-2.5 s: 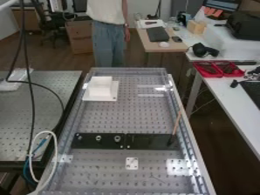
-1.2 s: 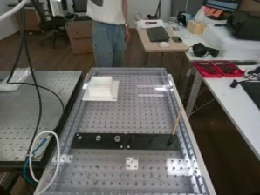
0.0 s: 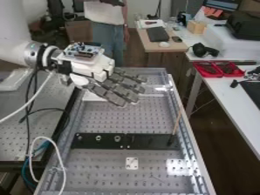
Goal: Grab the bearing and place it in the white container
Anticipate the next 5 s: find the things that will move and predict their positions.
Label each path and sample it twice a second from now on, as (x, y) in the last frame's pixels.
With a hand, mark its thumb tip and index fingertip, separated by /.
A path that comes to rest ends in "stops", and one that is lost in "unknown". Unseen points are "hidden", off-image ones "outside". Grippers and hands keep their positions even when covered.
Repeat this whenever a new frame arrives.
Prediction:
five-fingered robot hand: (113, 84)/(147, 80) (104, 105)/(137, 106) (99, 119)/(130, 122) (103, 122)/(135, 121) (105, 126)/(132, 127) (108, 131)/(127, 131) (111, 135)/(123, 132) (114, 136)/(124, 134) (114, 137)/(124, 136) stops
human hand, black glove on the left: (117, 5)/(124, 4) (113, 12)/(121, 12) (113, 15)/(120, 18) (113, 17)/(120, 20) (114, 18)/(122, 20) (116, 20)/(124, 22) (118, 23)/(124, 24) (119, 24)/(125, 25) (119, 26)/(125, 27) stops

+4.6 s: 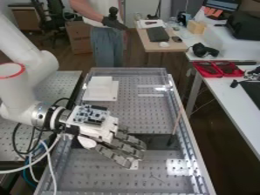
five-fingered robot hand: (115, 138)/(123, 137) (115, 138)/(123, 137) (115, 138)/(123, 138) (115, 139)/(122, 138) (115, 138)/(122, 138) (116, 135)/(124, 133) (118, 123)/(127, 121) (117, 106)/(125, 103) (112, 86)/(122, 83) (108, 74)/(117, 72) (103, 73)/(112, 71)
human hand, black glove on the left: (120, 26)/(126, 28) (120, 27)/(126, 28) (120, 27)/(126, 29) (120, 27)/(126, 29) (120, 27)/(127, 28) (121, 25)/(127, 25) (121, 21)/(127, 19) (119, 15)/(126, 13) (115, 8)/(122, 6) (112, 5)/(119, 3) (110, 8)/(117, 7)

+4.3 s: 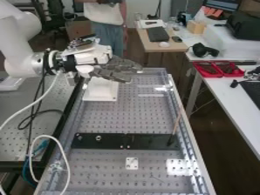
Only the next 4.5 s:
five-fingered robot hand: (110, 75)/(119, 72) (105, 73)/(114, 71) (100, 72)/(108, 71) (98, 74)/(106, 72) (99, 78)/(108, 76) (100, 78)/(111, 74) (106, 47)/(121, 39) (118, 37)/(136, 28) (129, 40)/(146, 31) (131, 40)/(148, 31)
human hand, black glove on the left: (113, 4)/(120, 2) (111, 7)/(118, 5) (109, 10)/(115, 9) (108, 12)/(115, 12) (109, 13)/(115, 13) (109, 8)/(117, 8) outside outside outside outside
human hand, bare on the right: (123, 41)/(125, 44) (121, 40)/(122, 43) (118, 39)/(119, 42) (116, 38)/(118, 41) (116, 38)/(118, 40) (122, 35)/(125, 38) (144, 34)/(153, 34) (143, 31)/(153, 32) (143, 32)/(152, 32) outside

